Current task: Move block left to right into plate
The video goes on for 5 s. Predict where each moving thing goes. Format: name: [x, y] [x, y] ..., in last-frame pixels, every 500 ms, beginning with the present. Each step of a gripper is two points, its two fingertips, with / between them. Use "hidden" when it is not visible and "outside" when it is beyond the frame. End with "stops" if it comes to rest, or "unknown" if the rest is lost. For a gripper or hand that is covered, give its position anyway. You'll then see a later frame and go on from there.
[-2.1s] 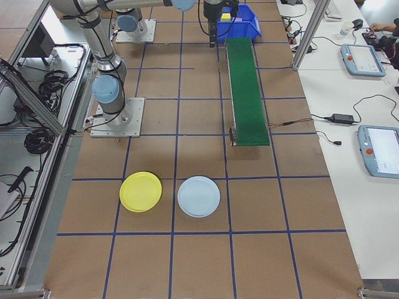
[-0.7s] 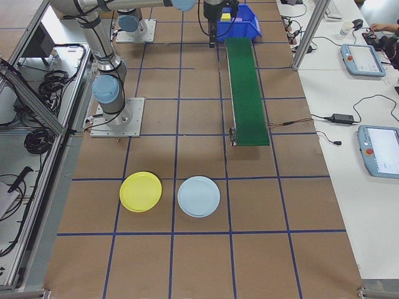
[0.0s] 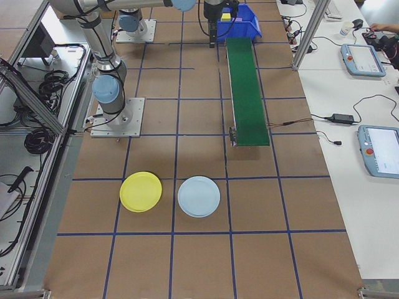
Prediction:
robot's left gripper: outside outside/[241, 5] [242, 7]/[241, 15] [239, 13]/[237, 21] [238, 14]/[236, 21] [239, 15]/[237, 22] [240, 14]/[238, 21] [242, 13]/[240, 21] [241, 17]/[240, 24] [239, 22]/[238, 26] [238, 22]/[238, 26]

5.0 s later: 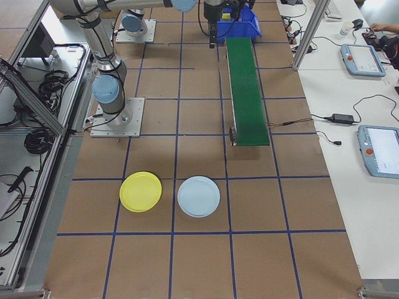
purple cube: hidden hidden hidden hidden [243, 26] [241, 34] [239, 42] [239, 47] [239, 50] [240, 54] [241, 59]
robot's left gripper: [238, 22]/[237, 26] [243, 4]/[242, 8] outside/[238, 1] [243, 14]/[243, 18] [242, 26]/[242, 32] [239, 29]/[239, 36] [245, 11]/[245, 18] outside/[241, 3] outside/[233, 0] outside/[226, 6] [239, 3]/[226, 7]

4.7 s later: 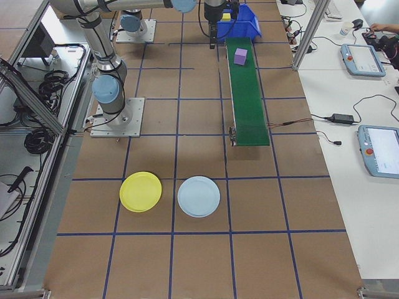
purple cube: [241, 57] [241, 61] [242, 64] [242, 68] [243, 72] [244, 77] [244, 81] [244, 86] [245, 91] [245, 96] [246, 100]
robot's left gripper: [238, 1]/[226, 7] [239, 5]/[226, 8] [238, 7]/[225, 10] [236, 12]/[224, 14] [236, 13]/[223, 14] [235, 14]/[222, 15] [233, 16]/[221, 17] [234, 17]/[221, 18] [233, 17]/[221, 18] [232, 18]/[220, 18] [229, 20]/[221, 21]
robot's right gripper: [212, 35]/[212, 48] [212, 35]/[212, 48] [212, 35]/[212, 48] [212, 35]/[213, 48] [216, 39]/[216, 53] [221, 47]/[219, 62] [240, 71]/[238, 88] [250, 90]/[246, 108] [251, 96]/[249, 114] [254, 95]/[252, 114] [259, 99]/[256, 118]

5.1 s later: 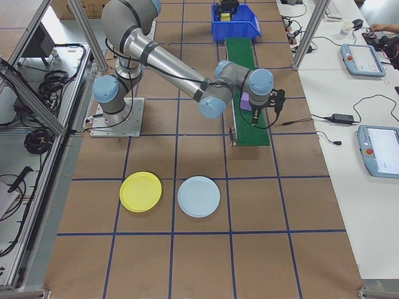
purple cube: [246, 102] [247, 106] [248, 111] [248, 116] [249, 121] [248, 127] [248, 133] [235, 148] [215, 170] [197, 189] [199, 191]
yellow cube: [226, 17] [227, 15] [231, 10] [234, 11] [235, 21] [238, 30] [241, 38] [242, 44] [243, 47] [243, 50] [244, 54]
robot's left gripper: [228, 21]/[222, 21] [229, 18]/[225, 18] [234, 5]/[229, 7] [237, 8]/[231, 11] [241, 24]/[235, 26] [246, 28]/[235, 32] [247, 29]/[233, 34] [246, 15]/[231, 21] outside/[212, 3] outside/[207, 0] outside
robot's right gripper: [259, 100]/[256, 118] [256, 102]/[253, 120] [258, 103]/[254, 121] [259, 107]/[255, 124] [259, 110]/[255, 128] [255, 123]/[253, 132] [253, 129]/[252, 135] [242, 144]/[242, 150] [207, 170]/[206, 176] [201, 176]/[200, 194] [203, 176]/[201, 196]

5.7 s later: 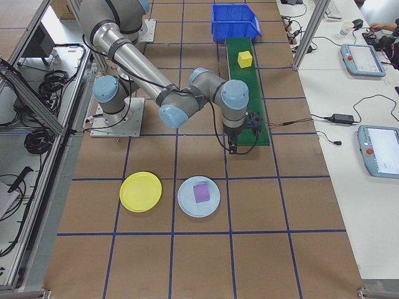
yellow cube: [245, 59] hidden hidden hidden hidden [248, 83] [249, 87] [250, 91] [250, 95] [251, 100] [251, 105]
robot's right gripper: [232, 133]/[232, 152] [237, 108]/[240, 126] [241, 102]/[246, 118] [247, 100]/[252, 117] [248, 100]/[251, 117] [250, 97]/[251, 114] [250, 97]/[250, 113] [249, 97]/[249, 113] [248, 97]/[248, 113] [249, 96]/[249, 113] [252, 98]/[255, 114]

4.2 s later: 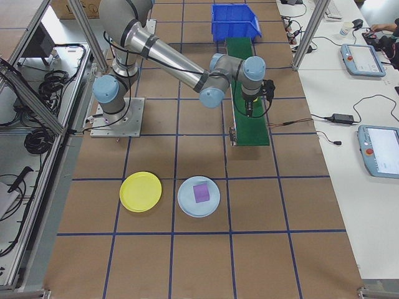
yellow cube: [251, 97] [251, 101] [251, 106] [252, 111] [253, 117] [246, 124] [233, 133] [219, 143] [184, 161] [148, 180] [142, 184]
robot's right gripper: [248, 97]/[248, 113] [250, 96]/[250, 113] [253, 98]/[257, 114] [253, 100]/[259, 116] [253, 106]/[257, 119] [253, 120]/[255, 125] [248, 128]/[249, 133] [216, 141]/[216, 147] [176, 164]/[175, 171] [146, 177]/[143, 186] [146, 171]/[139, 191]

